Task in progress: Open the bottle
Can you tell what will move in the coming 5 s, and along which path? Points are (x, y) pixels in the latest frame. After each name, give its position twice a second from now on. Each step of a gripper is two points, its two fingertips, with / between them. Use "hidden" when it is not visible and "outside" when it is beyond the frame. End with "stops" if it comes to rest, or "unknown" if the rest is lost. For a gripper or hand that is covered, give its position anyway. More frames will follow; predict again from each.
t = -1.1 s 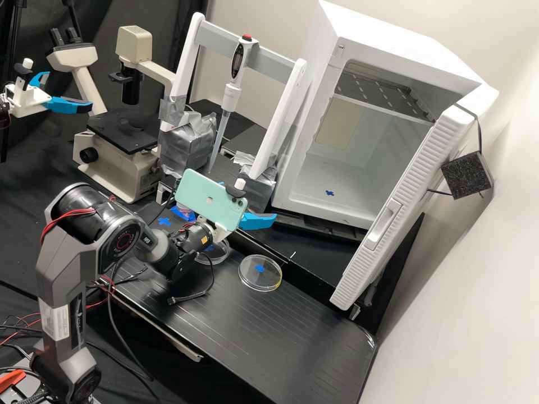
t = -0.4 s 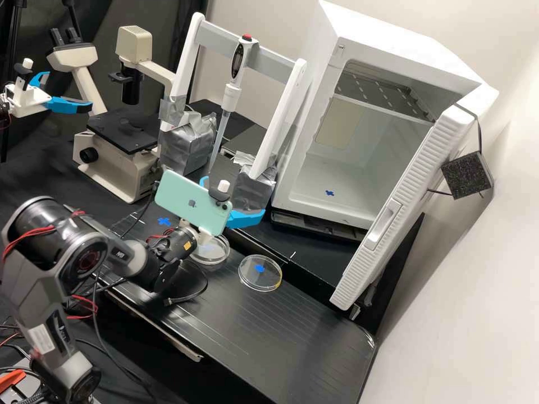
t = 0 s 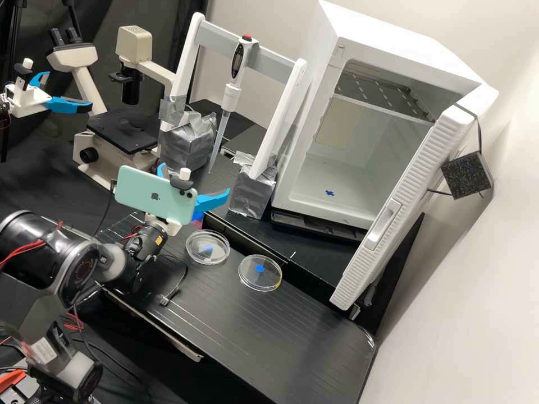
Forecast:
robot's right gripper: (232, 193)/(166, 165) (226, 199)/(162, 174) (201, 184)/(195, 182) (202, 189)/(195, 186) (202, 190)/(196, 187) (202, 192)/(195, 189) (201, 193)/(194, 190) (201, 193)/(194, 190) (204, 185)/(198, 183) (206, 184)/(200, 181) (190, 195)/(183, 192)

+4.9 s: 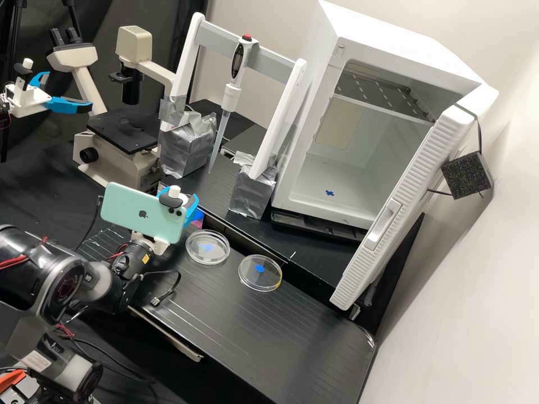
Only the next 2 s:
bottle cap: (185, 194) (174, 199) (173, 202) (172, 202) hidden
robot's right gripper: (192, 195)/(185, 192) (179, 200)/(172, 197) (206, 217)/(138, 191) (205, 216)/(136, 191) (226, 207)/(156, 175)

